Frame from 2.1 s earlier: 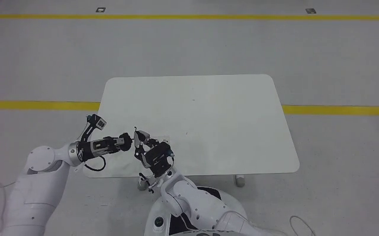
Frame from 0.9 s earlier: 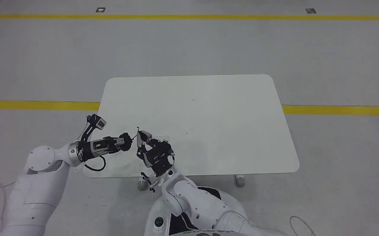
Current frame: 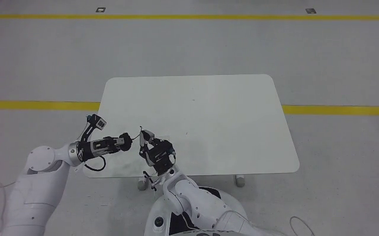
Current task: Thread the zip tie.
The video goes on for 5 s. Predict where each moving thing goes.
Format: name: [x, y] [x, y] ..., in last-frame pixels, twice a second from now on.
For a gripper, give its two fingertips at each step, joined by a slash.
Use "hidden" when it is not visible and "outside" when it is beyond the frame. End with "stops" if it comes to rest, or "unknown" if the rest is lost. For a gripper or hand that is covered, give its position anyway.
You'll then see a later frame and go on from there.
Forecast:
black zip tie: [139, 134] [140, 134] [137, 134] [135, 136] [134, 137] [133, 138] [133, 138] [132, 137] [132, 137] [118, 123] [117, 125]
black plastic part: [125, 142] [125, 142] [125, 142] [125, 142] [125, 142] [125, 142] [125, 142] [125, 142] [125, 142] [114, 132] [113, 135]
robot's left gripper: [132, 140]/[132, 140] [132, 140]/[132, 140] [132, 140]/[132, 140] [132, 140]/[132, 140] [132, 140]/[132, 140] [132, 140]/[132, 140] [132, 140]/[132, 140] [132, 140]/[132, 140] [132, 140]/[132, 140] [120, 128]/[120, 128] [119, 130]/[119, 130]
robot's right gripper: [139, 131]/[140, 131] [141, 130]/[141, 130] [139, 130]/[139, 130] [135, 133]/[136, 132] [133, 135]/[133, 134] [132, 136]/[132, 135] [132, 136]/[132, 136] [124, 146]/[149, 129] [126, 154]/[160, 128] [128, 161]/[156, 130] [129, 167]/[148, 132]

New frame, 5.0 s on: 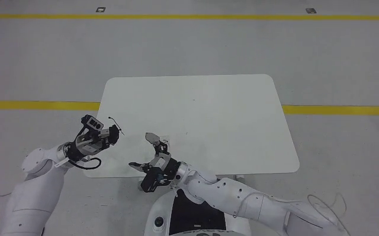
black zip tie: [117, 125] [120, 124] [126, 125] [130, 125] [130, 125] [126, 123] [125, 122] [128, 124] stops
black plastic part: [113, 135] [115, 135] [123, 135] [127, 136] [127, 136] [123, 134] [123, 134] [126, 135] stops
robot's left gripper: [119, 130]/[119, 130] [121, 130]/[121, 130] [133, 131]/[132, 131] [133, 131]/[133, 131] [133, 131]/[133, 131] [130, 129]/[130, 129] [132, 130]/[132, 129] stops
robot's right gripper: [129, 167]/[148, 132] [129, 166]/[149, 131] [142, 160]/[165, 127] [142, 159]/[165, 127] [142, 159]/[165, 127] [142, 159]/[165, 127] [142, 159]/[165, 127] [142, 155]/[164, 122] [139, 148]/[149, 129] [138, 142]/[143, 134] [136, 138]/[139, 133]

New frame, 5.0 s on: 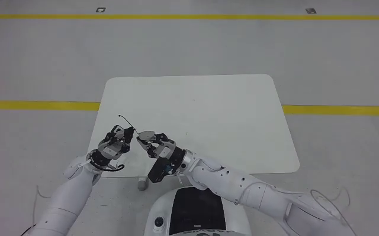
black zip tie: [130, 124] [132, 126] [134, 128] [137, 129] [142, 130] [145, 131] [145, 133] [146, 135] [139, 137] [138, 139] [141, 142]
robot's right gripper: [136, 138]/[139, 133] [138, 135]/[138, 134] [143, 134]/[144, 133] [147, 133]/[147, 133] [152, 132]/[152, 132] [155, 133]/[155, 132] [156, 133]/[156, 133] [153, 140]/[153, 139] [157, 138]/[157, 138] [162, 140]/[162, 140] [163, 147]/[188, 119]

